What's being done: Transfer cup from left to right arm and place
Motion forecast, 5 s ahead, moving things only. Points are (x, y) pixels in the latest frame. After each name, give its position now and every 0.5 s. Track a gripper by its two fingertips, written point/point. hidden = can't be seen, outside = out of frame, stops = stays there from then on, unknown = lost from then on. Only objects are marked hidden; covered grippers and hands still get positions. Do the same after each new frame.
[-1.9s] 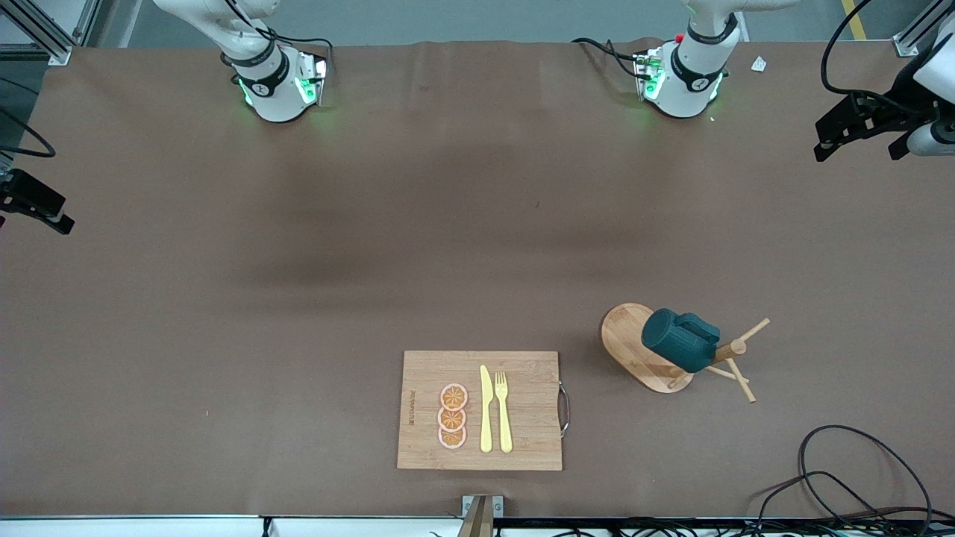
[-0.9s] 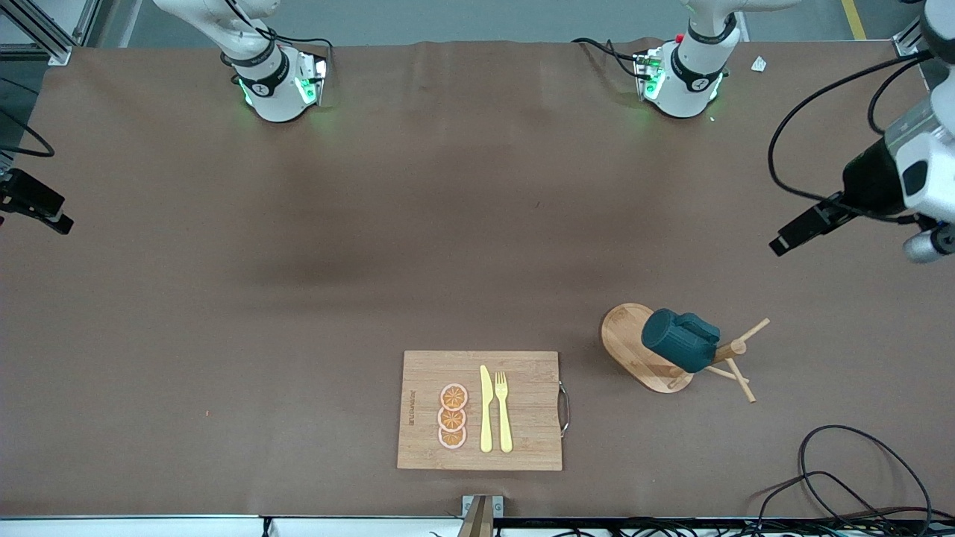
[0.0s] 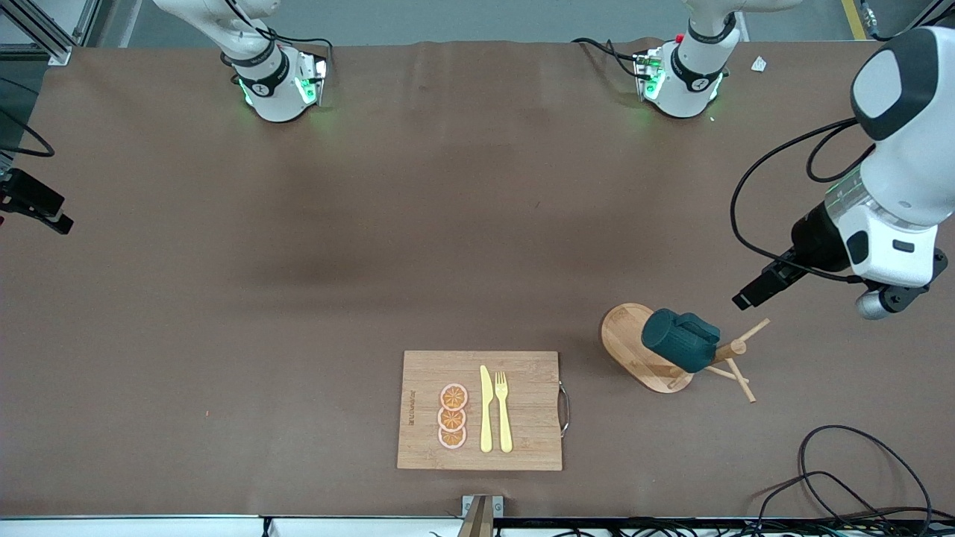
dark teal cup: (680, 340) (680, 340) (680, 340) (680, 340) (676, 340) (669, 340) (663, 340) (610, 322) (544, 298) (484, 276) (462, 269)
robot's left gripper: (739, 304)/(774, 275) (710, 325)/(742, 294) (689, 353)/(709, 315) (683, 352)/(699, 314) (675, 354)/(687, 316) (669, 358)/(679, 324) (664, 357)/(674, 324) (592, 333)/(612, 304) (504, 297)/(536, 278) (461, 277)/(493, 263) (441, 269)/(474, 261)

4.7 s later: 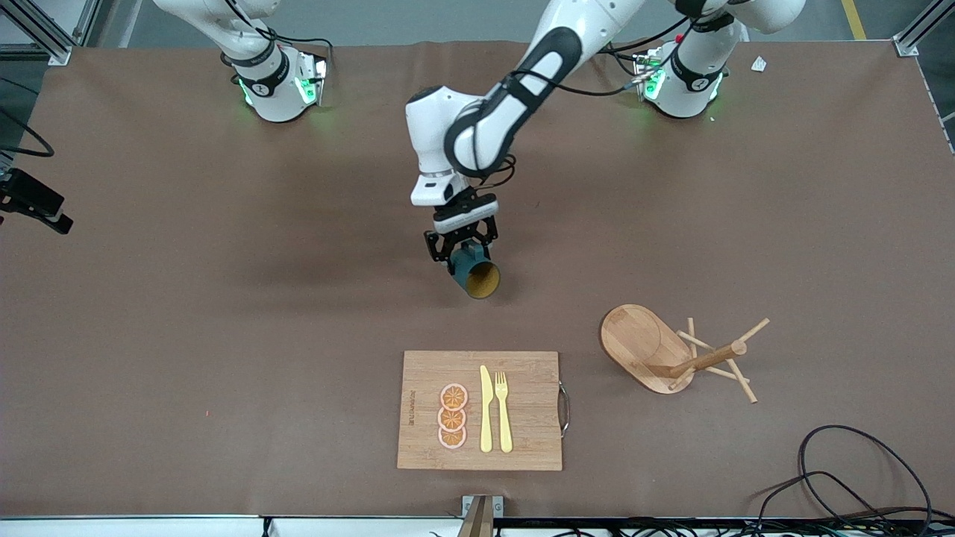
dark teal cup: (473, 272) (457, 267) (447, 258) (446, 258) (446, 258) (446, 258) (446, 258) (446, 258) (446, 258) (446, 258) (425, 269)
robot's left gripper: (452, 272)/(484, 259) (438, 270)/(471, 264) (431, 257)/(465, 254) (424, 231)/(462, 226) (421, 195)/(459, 181) (436, 176)/(479, 155) (526, 206)/(576, 181) (687, 223)/(745, 199) (796, 207)/(865, 198) (819, 163)/(888, 165) (781, 143)/(849, 150)
robot's right gripper: (1, 225)/(66, 228) (1, 225)/(66, 228) (1, 225)/(66, 228) (1, 225)/(66, 228) (5, 227)/(69, 229) (66, 259)/(124, 259) (148, 272)/(201, 274) (281, 271)/(328, 278) (396, 264)/(434, 281) (435, 256)/(469, 276) (453, 255)/(472, 266)

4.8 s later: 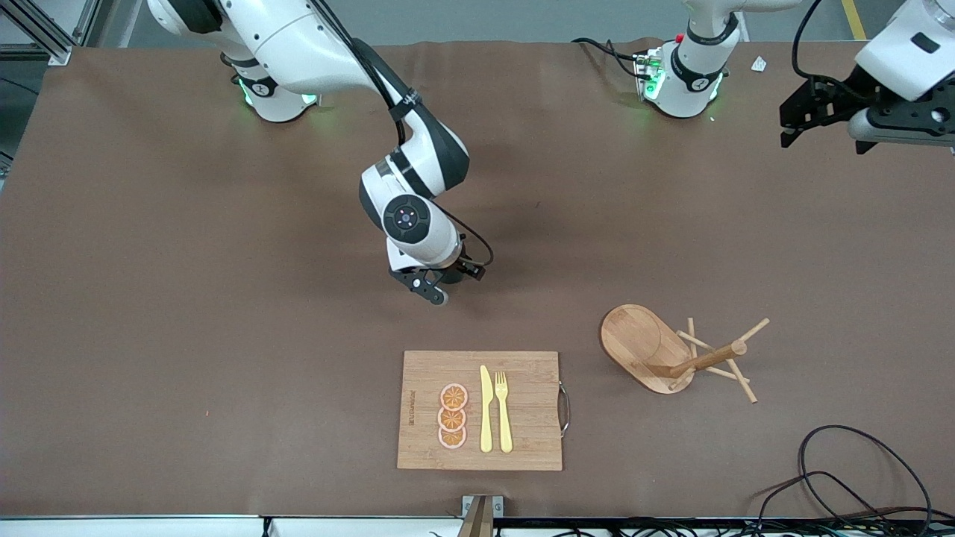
dark teal cup: (446, 258) (389, 287) (332, 316) (276, 345) (249, 345) (228, 346) stops
robot's left gripper: (785, 144)/(854, 150) (785, 149)/(853, 155) (788, 155)/(856, 161) (803, 156)/(872, 160) (805, 162)/(875, 166) (819, 164)/(889, 167) (822, 166)/(893, 170) (822, 167)/(892, 171) (821, 167)/(892, 171) (821, 167)/(891, 170) (812, 153)/(881, 155)
robot's right gripper: (446, 254)/(473, 271) (460, 262)/(462, 263) (404, 288)/(406, 289) (278, 328)/(280, 327) (219, 337)/(221, 336) (225, 335)/(231, 331) (191, 362)/(227, 341) (111, 347)/(167, 332) (62, 287)/(123, 284) (54, 235)/(114, 234) (25, 234)/(92, 233)

